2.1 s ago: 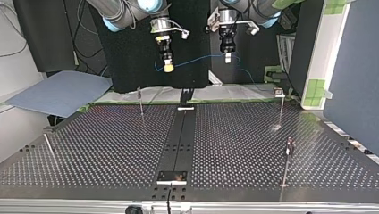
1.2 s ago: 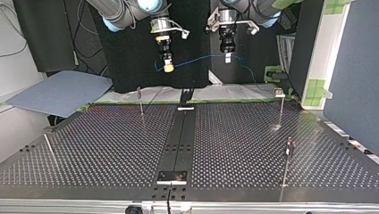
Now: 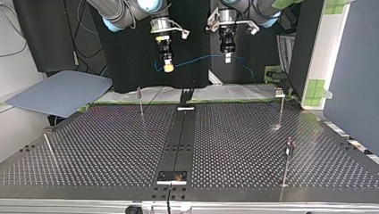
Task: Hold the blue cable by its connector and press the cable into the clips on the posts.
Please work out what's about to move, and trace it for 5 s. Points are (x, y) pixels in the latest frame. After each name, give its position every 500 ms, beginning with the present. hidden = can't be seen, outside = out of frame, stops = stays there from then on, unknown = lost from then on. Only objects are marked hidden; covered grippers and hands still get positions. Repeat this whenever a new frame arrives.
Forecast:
blue cable: (212, 58) (212, 58) (212, 58) (212, 58) (212, 58) (212, 58) (212, 58) (213, 57) (212, 53) stops
robot's left gripper: (228, 62) (228, 62) (228, 62) (228, 62) (228, 62) (228, 62) (228, 62) (229, 60) (232, 57) (233, 57) (239, 62)
robot's right gripper: (169, 68) (169, 68) (169, 68) (169, 68) (169, 68) (169, 68) (170, 68) (170, 67) (168, 60) (170, 53) (174, 58)

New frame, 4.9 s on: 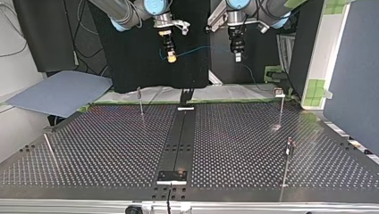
blue cable: (214, 50) (217, 56) (217, 63) (214, 72) (214, 83) (224, 90) (235, 101) (243, 112) (250, 123) (254, 128) (254, 130)
robot's left gripper: (238, 60) (241, 70) (244, 73) (246, 78) (255, 93) (269, 111) (285, 127) (298, 135) (315, 150) (336, 158) (345, 162)
robot's right gripper: (173, 57) (177, 69) (177, 85) (175, 100) (168, 115) (178, 118) (184, 129) (193, 132) (195, 132) (190, 134) (184, 137)

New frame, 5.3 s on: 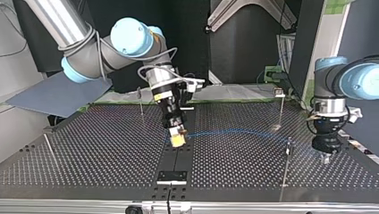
blue cable: (255, 131) (255, 129) (259, 124) (257, 128) (256, 131) (253, 135) (248, 144) (247, 146) (246, 145) (246, 144) (244, 143)
robot's left gripper: (328, 162) (327, 161) (328, 157) (323, 157) (322, 159) (323, 167) (320, 172) (316, 169) (318, 167) (304, 152) (307, 143)
robot's right gripper: (181, 139) (181, 141) (194, 135) (190, 136) (183, 141) (173, 147) (161, 152) (155, 163) (157, 162) (159, 160) (159, 160)

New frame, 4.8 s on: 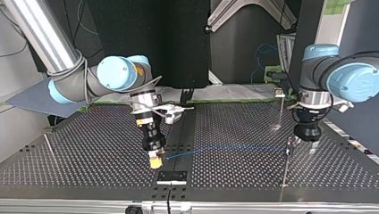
blue cable: (245, 144) (242, 141) (239, 140) (240, 140) (240, 140) (239, 140) (240, 140) (240, 140) (241, 141) stops
robot's left gripper: (306, 147) (295, 136) (289, 127) (297, 133) (291, 130) (290, 130) (284, 130) (278, 141) (276, 151) (277, 157) (277, 158)

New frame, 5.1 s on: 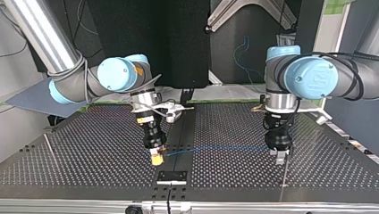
blue cable: (242, 144) (246, 142) (245, 130) (243, 118) (241, 107) (240, 101) (239, 100) (239, 102) (237, 103) (234, 104) (232, 96)
robot's left gripper: (278, 158) (280, 153) (266, 143) (241, 126) (223, 107) (210, 91) (204, 87) (200, 82) (191, 80) (183, 78) (179, 77)
robot's right gripper: (160, 157) (159, 156) (159, 145) (151, 133) (151, 122) (145, 107) (147, 89) (142, 74) (132, 65) (122, 74) (114, 77)

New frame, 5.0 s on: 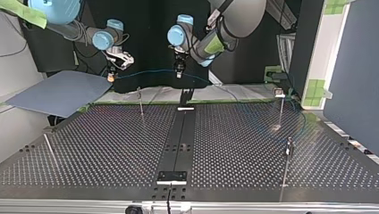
blue cable: (232, 96) (229, 99) (227, 101) (226, 102) stops
robot's left gripper: (179, 77) (178, 77) (172, 84) (168, 95) (169, 100) (168, 94) (169, 90) (165, 91) (165, 94) (167, 95) (168, 101)
robot's right gripper: (114, 77) (103, 86) (99, 89) (97, 91) (93, 95) (95, 92) (94, 91) (90, 92) (89, 96) (90, 98) (94, 98)

